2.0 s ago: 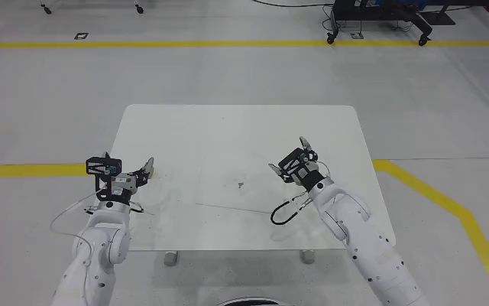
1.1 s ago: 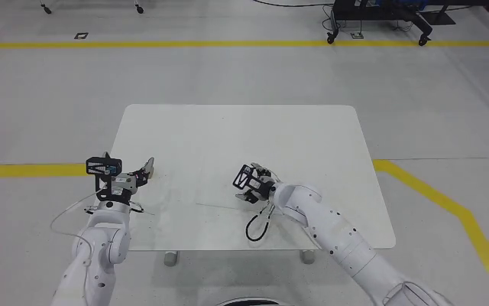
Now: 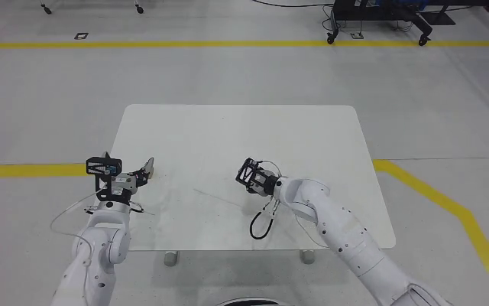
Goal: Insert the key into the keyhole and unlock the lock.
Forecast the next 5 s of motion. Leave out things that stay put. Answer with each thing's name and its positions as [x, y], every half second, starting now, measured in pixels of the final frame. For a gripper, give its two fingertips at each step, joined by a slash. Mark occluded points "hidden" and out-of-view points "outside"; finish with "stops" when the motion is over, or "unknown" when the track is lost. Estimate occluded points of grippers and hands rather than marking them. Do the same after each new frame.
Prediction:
small silver key: hidden [282, 151] [278, 155] [256, 161] [230, 174] [222, 179] [220, 179] [219, 178] [218, 178] [222, 176] [245, 162]
robot's left gripper: [107, 154]/[157, 160] [107, 154]/[157, 160] [127, 155]/[172, 165] [196, 174]/[187, 184] [217, 179]/[216, 182] [220, 181]/[220, 183] [220, 180]/[220, 180] [218, 178]/[218, 178] [217, 178]/[217, 178] [211, 171]/[211, 177] [158, 158]/[174, 182]
robot's right gripper: [240, 174]/[240, 174] [281, 148]/[281, 148] [283, 150]/[283, 149] [252, 158]/[253, 158] [228, 171]/[228, 171] [222, 172]/[222, 172] [220, 175]/[220, 175] [221, 177]/[221, 174] [221, 179]/[221, 178] [226, 175]/[226, 174] [266, 153]/[266, 152]

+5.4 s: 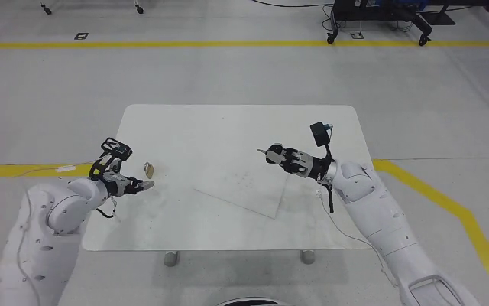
small silver key: [263, 151] [263, 151] [263, 151] [263, 151] [263, 151] [263, 147] [261, 137] [256, 129] [252, 131] [250, 133] [242, 147]
brass padlock: [149, 170] [149, 170] [149, 170] [150, 169] [170, 158] [184, 167] [199, 168] [210, 161] [208, 159] [209, 158] [213, 154]
robot's left gripper: [120, 166]/[156, 185] [123, 167]/[156, 175] [138, 166]/[154, 169] [147, 167]/[148, 167] [165, 154]/[165, 154] [170, 166]/[170, 166] [185, 158]/[185, 158] [208, 154]/[208, 153] [205, 152]/[205, 152] [205, 152]/[205, 152] [210, 149]/[209, 148]
robot's right gripper: [266, 153]/[266, 153] [266, 153]/[266, 153] [266, 153]/[266, 153] [266, 153]/[266, 153] [266, 153]/[266, 153] [266, 153]/[266, 153] [263, 135]/[263, 135] [257, 133]/[257, 133] [255, 133]/[255, 133] [255, 133]/[255, 133] [245, 147]/[245, 147]

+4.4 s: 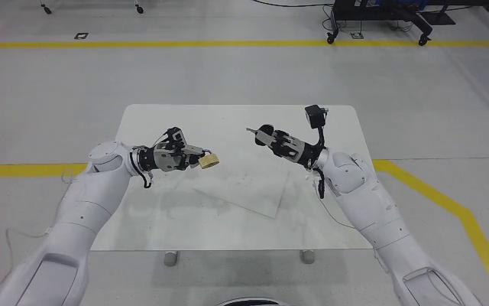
small silver key: [252, 131] [243, 144] [234, 160] [230, 161] [230, 158] [231, 155] [231, 155] [230, 156] [229, 158] stops
brass padlock: [208, 159] [212, 155] [217, 154] [219, 151] [219, 149] [218, 148] [218, 149] [218, 150] [217, 153] [217, 155] [217, 157]
robot's left gripper: [205, 152]/[205, 152] [209, 151]/[209, 150] [213, 148]/[213, 147] [213, 144]/[213, 144] [213, 142]/[212, 141] [213, 142]/[213, 141] [214, 143]/[214, 143] [217, 148]/[217, 148] [215, 149]/[215, 148] [215, 153]/[214, 153] [216, 155]/[215, 155]
robot's right gripper: [255, 133]/[255, 133] [247, 143]/[247, 143] [238, 162]/[238, 162] [232, 164]/[232, 164] [232, 159]/[232, 159] [234, 156]/[234, 156] [233, 157]/[233, 157] [232, 156]/[232, 157] [230, 159]/[230, 159] stops

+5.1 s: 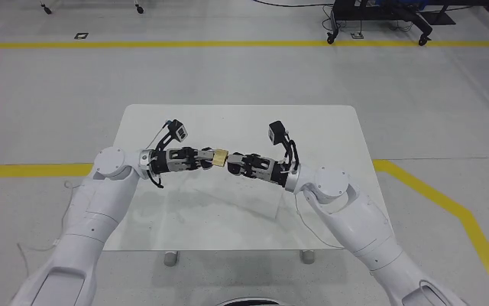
small silver key: [227, 159] [227, 158] [227, 157] [227, 156] [224, 155] [221, 151] [219, 152] [223, 157] [228, 162] [229, 166] [230, 166]
robot's right gripper: [227, 158]/[228, 161] [230, 157]/[232, 162] [231, 160]/[231, 160] [238, 146]/[238, 146] [225, 151]/[224, 151] [243, 144]/[239, 148] [257, 144]/[246, 153] [243, 149]/[242, 160] [233, 158]/[236, 165] [232, 164]/[232, 165] [232, 168]/[232, 168]

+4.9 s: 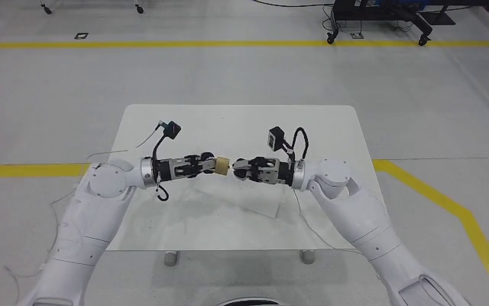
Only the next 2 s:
small silver key: [229, 167] [231, 164] [222, 177] [214, 187] [214, 184]
brass padlock: [219, 165] [220, 163] [216, 172] [212, 178] [212, 175]
robot's left gripper: [218, 163]/[218, 163] [216, 160]/[216, 161] [215, 172]/[215, 172] [206, 168]/[218, 175] [186, 138]/[205, 151]
robot's right gripper: [232, 166]/[232, 166] [237, 162]/[237, 163] [276, 122]/[260, 158] [277, 121]/[260, 159] [282, 117]/[264, 153]

